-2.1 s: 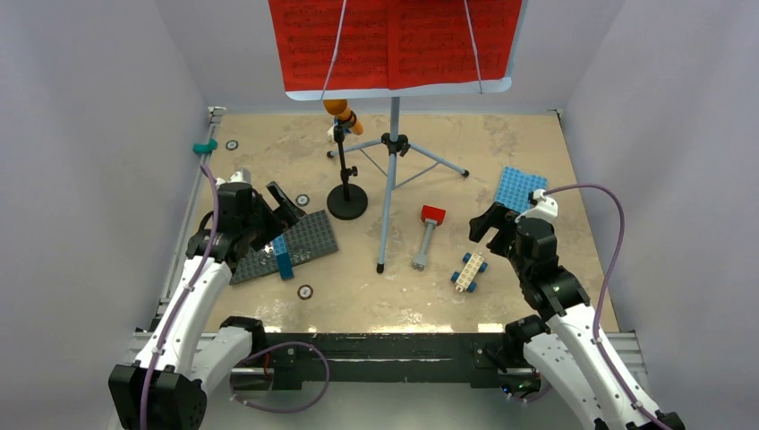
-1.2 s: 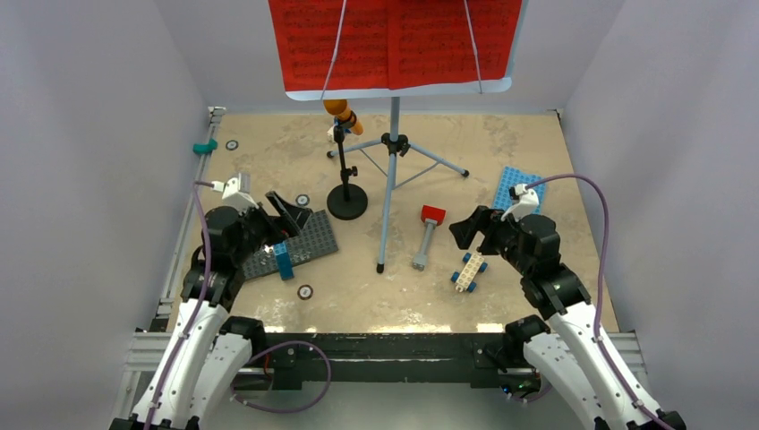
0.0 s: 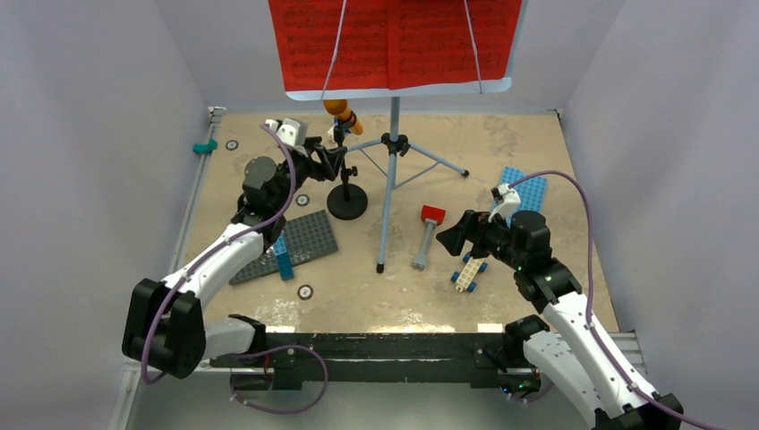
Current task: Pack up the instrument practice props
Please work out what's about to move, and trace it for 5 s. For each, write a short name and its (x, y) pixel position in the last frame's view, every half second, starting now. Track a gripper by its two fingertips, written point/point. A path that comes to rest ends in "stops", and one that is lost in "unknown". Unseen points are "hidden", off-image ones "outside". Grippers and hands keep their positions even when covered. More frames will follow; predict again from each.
orange toy microphone: (343, 114) (343, 114) (343, 114) (333, 117) (309, 134) (318, 176) (345, 206) (363, 220) (361, 224) (365, 227) (370, 228)
black microphone stand with round base: (345, 183) (345, 183) (345, 183) (341, 188) (330, 206) (338, 248) (350, 277) (360, 284) stops
robot's left gripper: (322, 138)/(345, 147) (331, 147)/(348, 154) (340, 145)/(349, 149) (340, 147)/(344, 148) (319, 166)/(323, 167) (329, 212)/(332, 215) (349, 250)/(352, 254) (368, 249)/(370, 253) (365, 251)/(367, 255) (357, 250)/(366, 263) (347, 243)/(359, 260)
robot's right gripper: (438, 235)/(462, 233) (438, 235)/(462, 233) (439, 237)/(463, 235) (439, 237)/(463, 236) (440, 236)/(464, 234) (437, 240)/(459, 237) (421, 260)/(442, 248) (418, 254)/(441, 241) (416, 252)/(439, 238) (414, 252)/(437, 238) (418, 247)/(440, 231)

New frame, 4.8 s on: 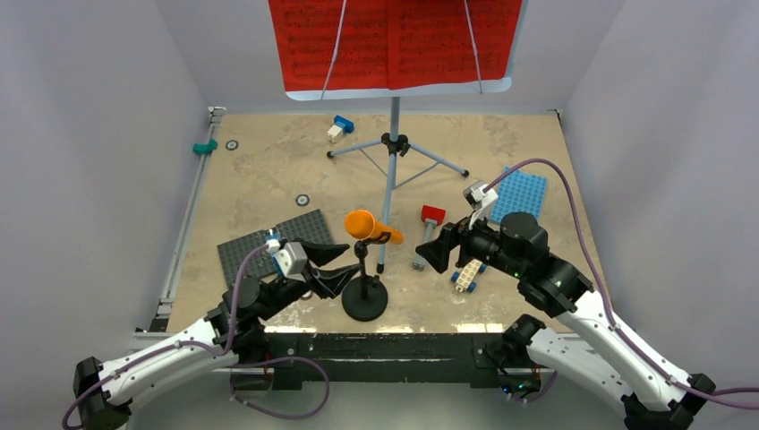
orange toy microphone: (370, 228) (370, 228) (370, 228) (368, 226) (366, 222) (363, 218) (360, 214) (352, 210) (349, 208) stops
black microphone stand with round base: (364, 283) (364, 283) (364, 283) (364, 282) (363, 281) (361, 278) (356, 272) (351, 267) stops
robot's left gripper: (350, 245)/(362, 263) (339, 228)/(355, 252) (358, 226)/(379, 257) (365, 236)/(380, 258) (370, 248)/(375, 255) (368, 245)/(371, 249) (363, 238)/(366, 242) (357, 235)/(360, 238) stops
robot's right gripper: (417, 248)/(440, 232) (416, 253)/(438, 237) (410, 262)/(430, 247) (393, 278)/(410, 266) (379, 276)/(391, 269) (380, 280)/(393, 273) (388, 275)/(401, 267) (373, 272)/(385, 268) (356, 262)/(363, 259) stops

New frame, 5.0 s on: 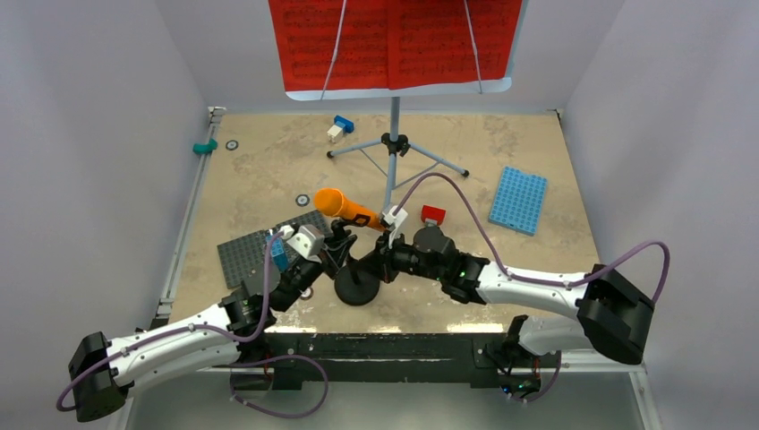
orange toy microphone: (345, 208) (356, 209) (357, 211) (357, 211) (356, 210) (354, 206) (354, 205) (359, 205) stops
robot's right gripper: (358, 262)/(359, 261) (357, 262)/(357, 261) (363, 278)/(375, 262) (380, 268)/(396, 255) (364, 273)/(374, 270) (354, 267)/(362, 269) (356, 267)/(359, 268) (362, 267)/(367, 265) (362, 267)/(366, 263) (363, 275)/(373, 263) (376, 265)/(391, 257)

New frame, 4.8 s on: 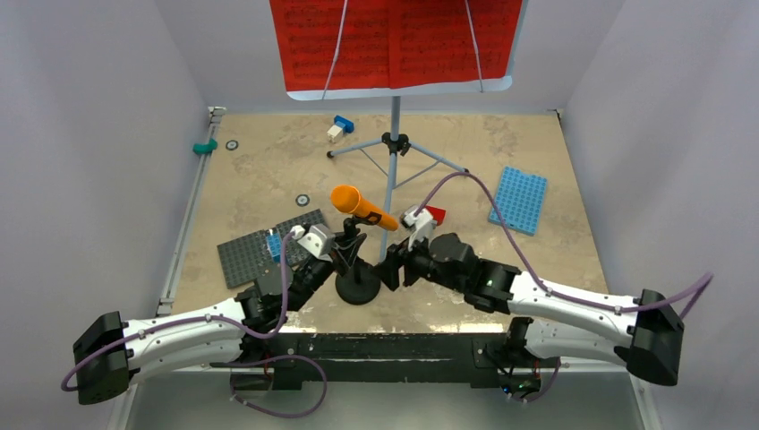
robot's right gripper: (371, 270)/(388, 256) (362, 268)/(372, 267) (361, 264)/(366, 270) (361, 265)/(363, 268) (364, 265)/(367, 265) (363, 267)/(368, 263) (361, 277)/(377, 264) (371, 271)/(383, 266) (366, 265)/(369, 265) stops

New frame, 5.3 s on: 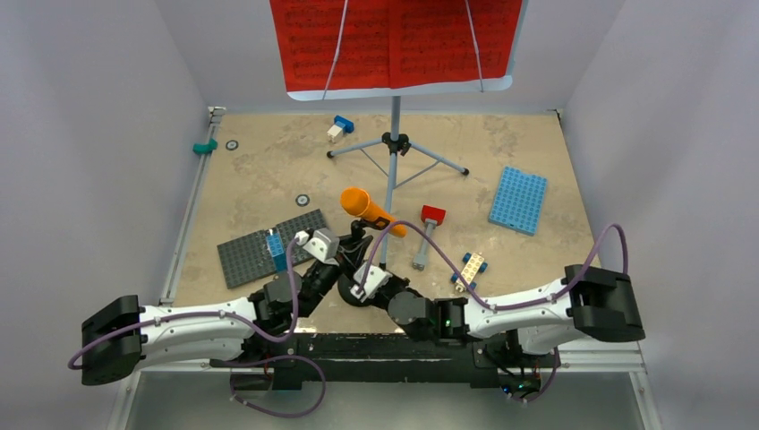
robot's right gripper: (368, 268)/(369, 268) (367, 283)/(383, 262) (384, 272)/(413, 251) (385, 274)/(411, 259) (385, 280)/(410, 265) (377, 267)/(395, 265) (370, 268)/(377, 270) (370, 270)/(374, 269) (367, 273)/(374, 266) (371, 279)/(391, 259) (367, 274)/(382, 269)

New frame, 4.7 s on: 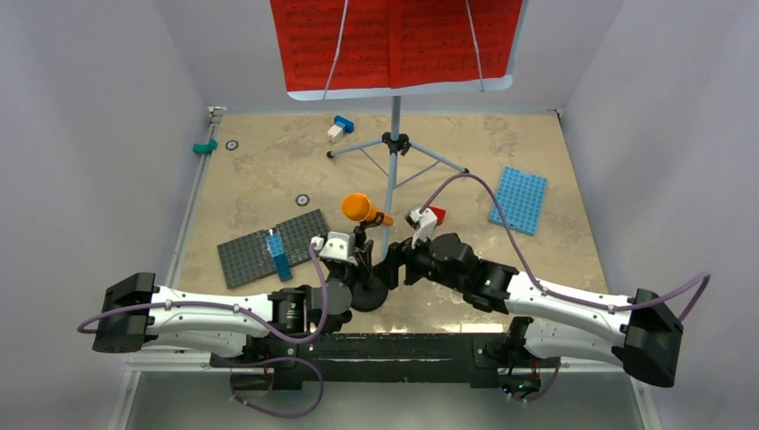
orange toy microphone: (364, 210) (365, 212) (355, 233) (357, 235) (364, 238) (366, 238) (366, 238) (372, 235) (375, 239) (373, 247) (371, 255)
black microphone stand with round base: (364, 273) (365, 274) (364, 283) (366, 284) (368, 285) (369, 285) (369, 285) (370, 284) (371, 286) (370, 291) (370, 296)
robot's left gripper: (368, 246)/(373, 247) (369, 248)/(374, 249) (366, 263)/(371, 264) (368, 264)/(373, 265) (366, 264)/(381, 271) (359, 264)/(386, 278) (345, 256)/(372, 269) (363, 249)/(386, 261) (373, 248)/(380, 251) (363, 267)/(369, 271) (371, 270)/(377, 274)
robot's right gripper: (371, 271)/(391, 258) (371, 271)/(378, 270) (372, 273)/(372, 273) (375, 275)/(383, 268) (383, 272)/(394, 265) (387, 271)/(399, 265) (391, 272)/(403, 265) (393, 272)/(405, 265) (395, 270)/(407, 263) (399, 266)/(410, 258) (391, 269)/(404, 249)

